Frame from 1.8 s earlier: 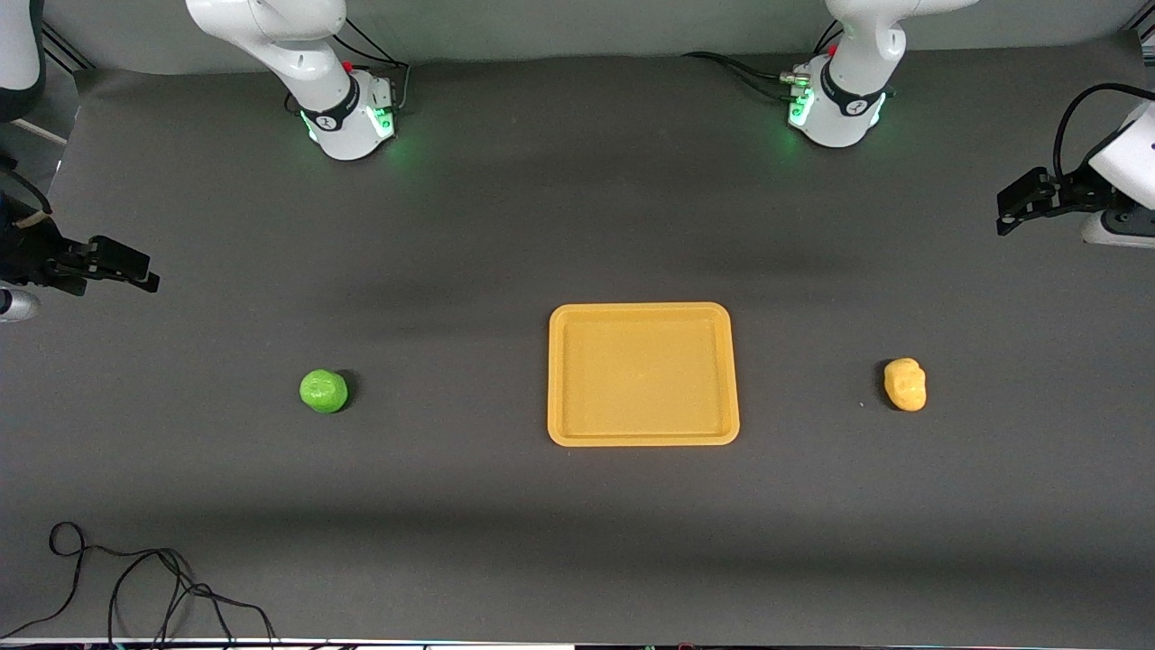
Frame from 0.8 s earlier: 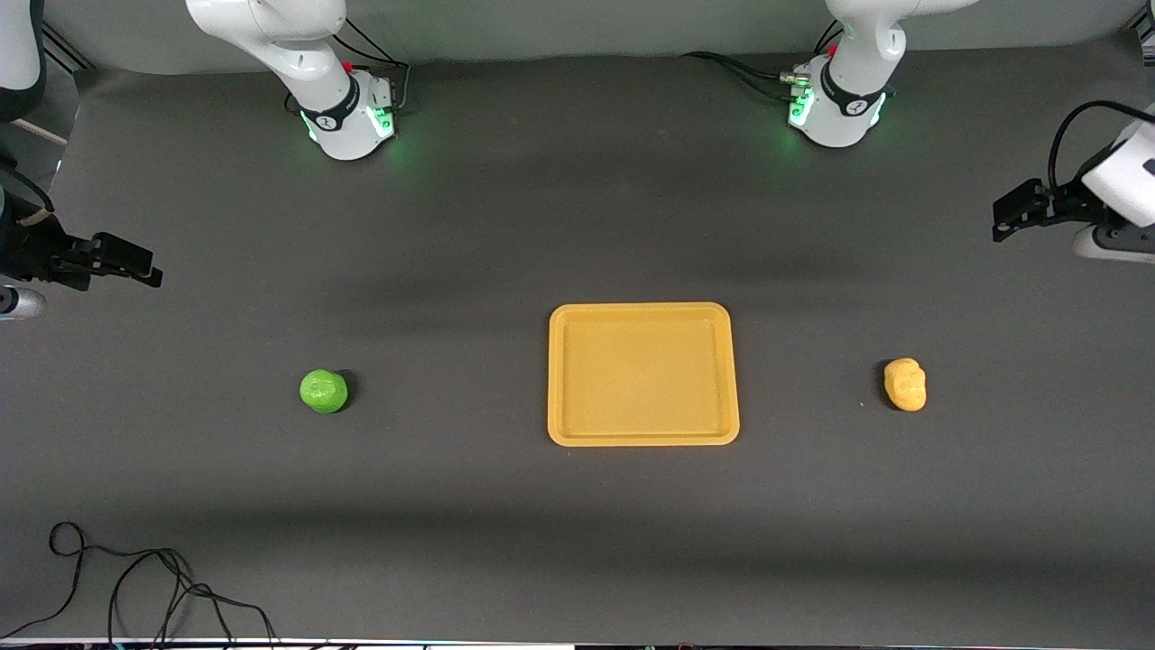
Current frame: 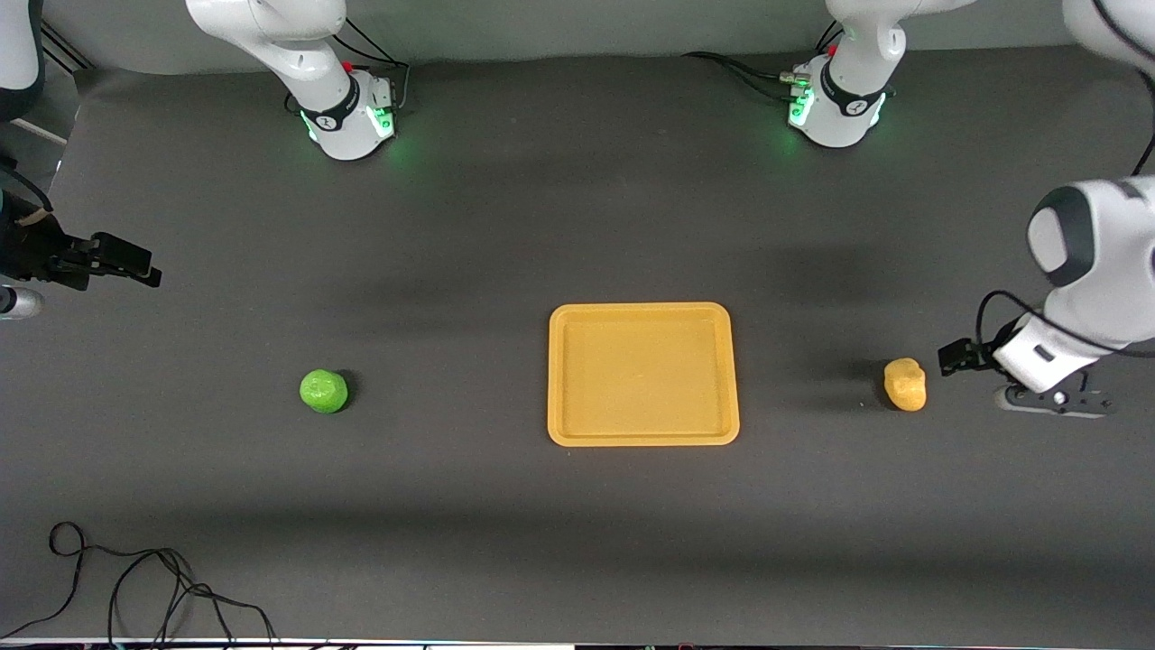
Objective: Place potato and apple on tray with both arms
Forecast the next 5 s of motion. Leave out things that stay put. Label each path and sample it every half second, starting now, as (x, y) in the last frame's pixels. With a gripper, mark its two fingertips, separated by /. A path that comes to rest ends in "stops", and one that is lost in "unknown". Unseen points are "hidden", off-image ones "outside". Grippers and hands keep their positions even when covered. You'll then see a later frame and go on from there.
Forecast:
yellow potato: (906, 385) (906, 385) (908, 385) (921, 376) (886, 373) (803, 374) (721, 375) (698, 376) stops
robot's left gripper: (945, 371)/(1005, 376) (905, 398)/(957, 403) (892, 395)/(928, 398) (893, 389)/(925, 392) (878, 367)/(918, 374) (715, 367)/(750, 369) (685, 382)/(716, 382) (680, 384)/(722, 384) (691, 391)/(741, 390) (784, 354)/(848, 348) (918, 331)/(986, 329)
robot's right gripper: (90, 283)/(156, 280) (90, 283)/(156, 280) (90, 283)/(156, 280) (90, 283)/(156, 280) (89, 283)/(155, 280) (89, 283)/(155, 280) (90, 283)/(156, 280) (90, 283)/(156, 280) (89, 284)/(155, 281) (147, 305)/(215, 295) (222, 343)/(279, 336)

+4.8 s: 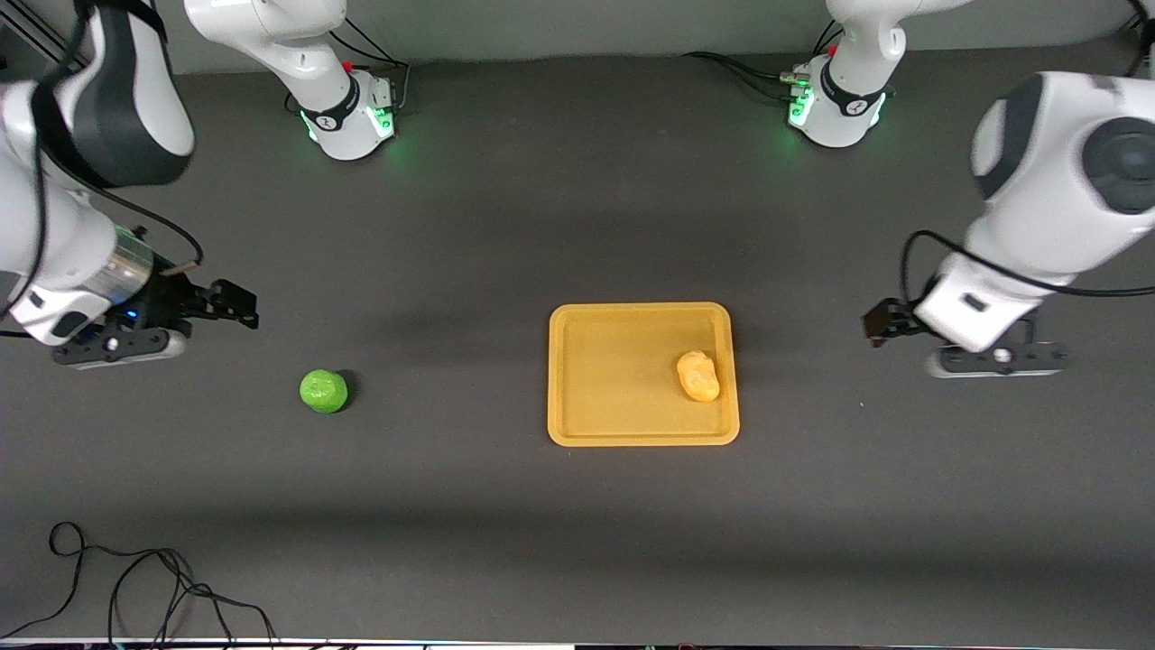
green apple: (323, 390) (323, 390) (323, 390) (323, 390) (320, 392) (276, 377) (385, 355) (551, 343) (622, 360) (617, 381) (617, 383)
robot's left gripper: (878, 339)/(947, 336) (941, 294)/(1014, 292) (993, 256)/(1070, 255) (975, 266)/(1049, 267) (981, 264)/(1056, 264) (985, 258)/(1063, 259) stops
robot's right gripper: (192, 332)/(254, 323) (263, 354)/(314, 349) (279, 380)/(327, 377) (288, 395)/(334, 392) (299, 399)/(334, 397) (258, 386)/(298, 383) (358, 359)/(404, 361) (553, 330)/(597, 337) (603, 371)/(642, 375) (598, 383)/(636, 387) (593, 382)/(641, 387)

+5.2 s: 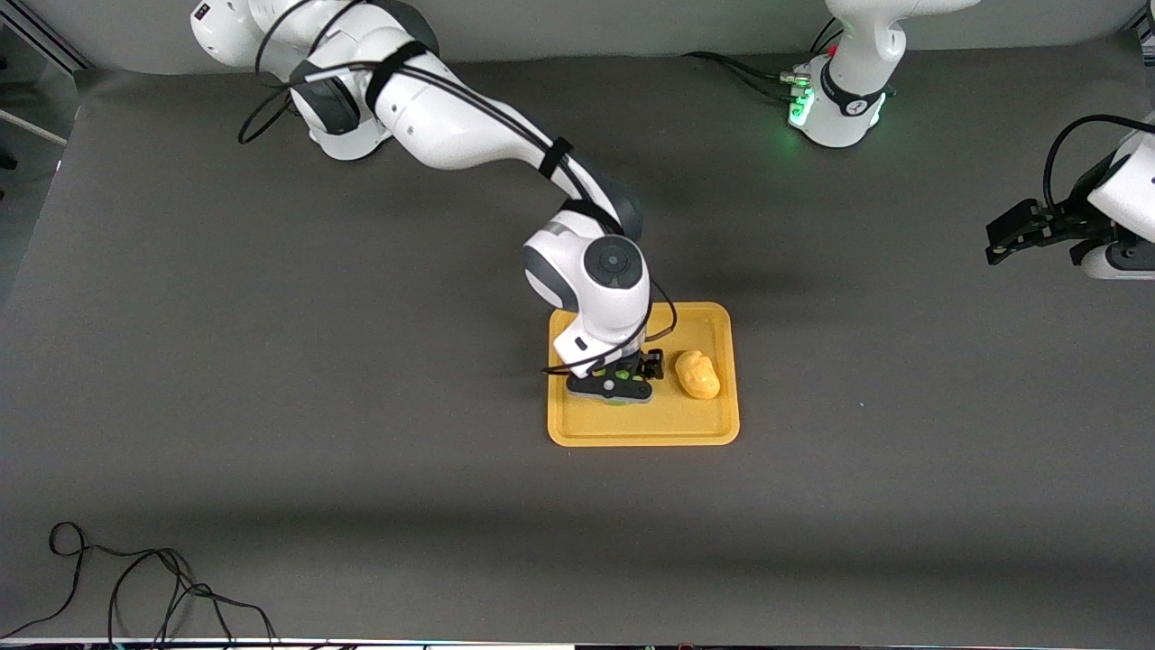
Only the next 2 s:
robot's right gripper: (590, 376)/(641, 382) (486, 330)/(551, 338) (249, 316)/(324, 314) (113, 278)/(184, 273) (89, 277)/(158, 274)

